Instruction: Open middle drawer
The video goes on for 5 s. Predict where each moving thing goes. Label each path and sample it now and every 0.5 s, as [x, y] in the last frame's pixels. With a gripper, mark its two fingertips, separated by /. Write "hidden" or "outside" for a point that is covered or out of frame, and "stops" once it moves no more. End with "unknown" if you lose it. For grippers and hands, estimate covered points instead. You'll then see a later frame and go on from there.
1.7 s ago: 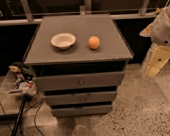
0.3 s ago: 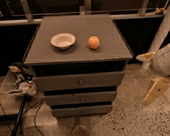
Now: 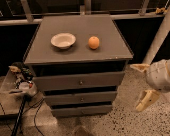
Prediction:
robot gripper: [130, 66]/[135, 111] [123, 76]/[127, 117] [120, 80]/[122, 118] [118, 81]/[120, 118] [115, 84]/[117, 117] [110, 88]/[114, 118] [107, 89]/[112, 117] [106, 88]/[110, 117] [105, 89]/[108, 116] [104, 90]/[106, 116] [103, 89]/[103, 115]

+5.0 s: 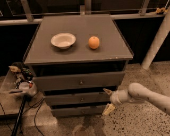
robot gripper: [103, 89]/[103, 115] [102, 89]/[101, 113] [101, 89]/[100, 112] [101, 90]/[99, 110] [100, 91]/[99, 107] [99, 92]/[99, 103] [99, 93]/[99, 98] [98, 93]/[98, 98] [98, 94]/[98, 97] [98, 95]/[98, 98] [98, 96]/[98, 98]

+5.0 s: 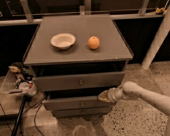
robot gripper: [98, 96]/[98, 98] [98, 96]/[98, 98] [99, 94]/[98, 101] [101, 94]/[101, 110] [108, 100]/[108, 127] [108, 100]/[107, 127] [105, 97]/[104, 122] [103, 90]/[100, 114] [101, 89]/[98, 113] [99, 87]/[96, 111] [98, 88]/[95, 112]

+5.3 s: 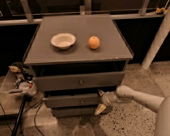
gray wooden drawer with knob: [80, 98] [80, 98] [80, 98] [80, 100] [80, 101] [81, 102] [81, 103] [81, 103] [81, 103] [81, 103] [81, 104]
robot gripper: [97, 90]/[95, 114] [97, 90]/[94, 112] [96, 91]/[93, 106] [95, 94]/[94, 103] [95, 97]/[95, 104] [95, 99]/[95, 106] [96, 100]/[95, 108] [96, 100]/[95, 108] [96, 100]/[95, 108] [97, 100]/[95, 112] [96, 104]/[96, 112]

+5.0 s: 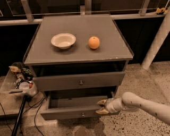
gray wooden drawer with knob: [81, 104] [81, 106] [81, 106] [81, 106] [81, 105] [81, 106] [81, 108] stops
robot gripper: [96, 104]/[96, 112] [97, 106]/[96, 114] [97, 107]/[96, 115] [97, 107]/[96, 115] [99, 103]/[97, 114] [99, 106]/[97, 115] [99, 109]/[98, 118] [100, 110]/[98, 119] [100, 111]/[98, 120] stops

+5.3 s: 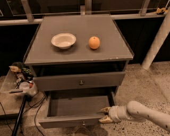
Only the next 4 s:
robot gripper: [100, 111]/[99, 120] [101, 111]/[100, 121] [102, 112]/[101, 121] [102, 112]/[101, 121] [103, 113]/[101, 122] [103, 114]/[101, 123] [103, 115]/[101, 124] [103, 115]/[101, 125] [103, 115]/[101, 130]

